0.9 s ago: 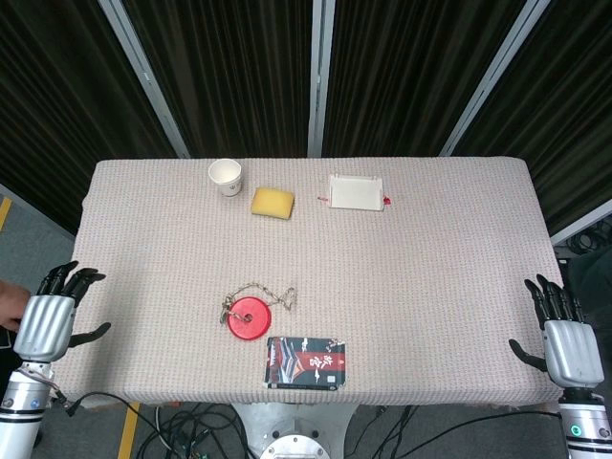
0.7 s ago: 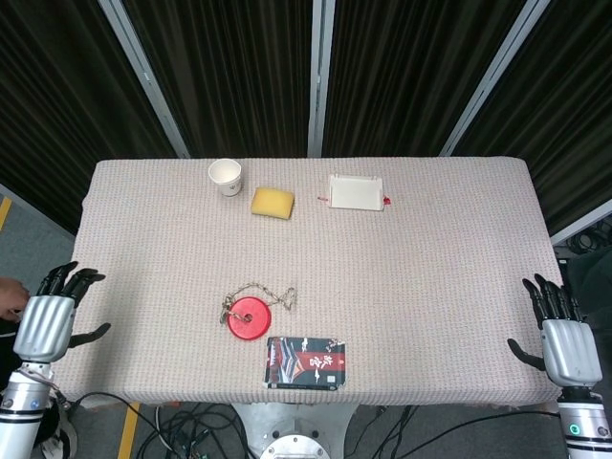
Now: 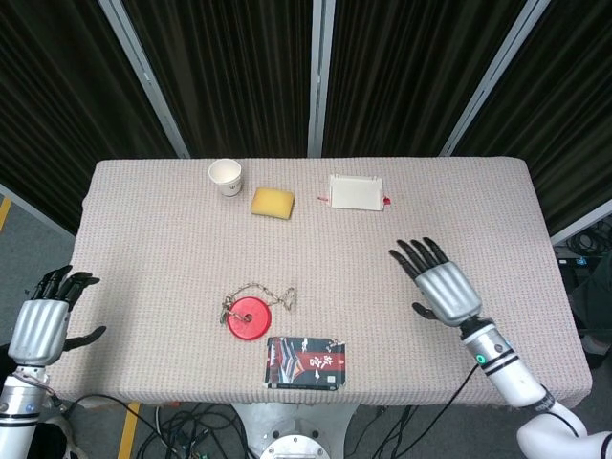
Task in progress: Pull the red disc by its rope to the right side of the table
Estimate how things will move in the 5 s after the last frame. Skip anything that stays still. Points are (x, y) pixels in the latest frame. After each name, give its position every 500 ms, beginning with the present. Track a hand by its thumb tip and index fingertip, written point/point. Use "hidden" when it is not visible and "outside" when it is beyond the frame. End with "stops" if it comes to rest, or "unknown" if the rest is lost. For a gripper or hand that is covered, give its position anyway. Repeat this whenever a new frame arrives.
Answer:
red disc with rope: (249, 317) (249, 317) (249, 317) (249, 317) (249, 317) (249, 317) (268, 314) (333, 299) (427, 279) (445, 277) (445, 277)
left robot hand: (105, 328)/(99, 280) (99, 329)/(92, 281) (96, 328)/(88, 280) (94, 329)/(87, 281) (93, 329)/(86, 281) (93, 329)/(86, 281) (96, 330)/(89, 282) (100, 331)/(94, 284) (104, 333)/(99, 285) (105, 332)/(99, 284) (107, 331)/(101, 281)
right robot hand: (413, 305)/(390, 251) (331, 306)/(294, 268) (308, 312)/(270, 278) (304, 316)/(266, 284) (302, 316)/(266, 286) (304, 309)/(279, 288) (367, 285)/(354, 271) (477, 269)/(469, 256) (580, 271)/(571, 255) (513, 260)/(506, 247) (475, 275)/(474, 230)

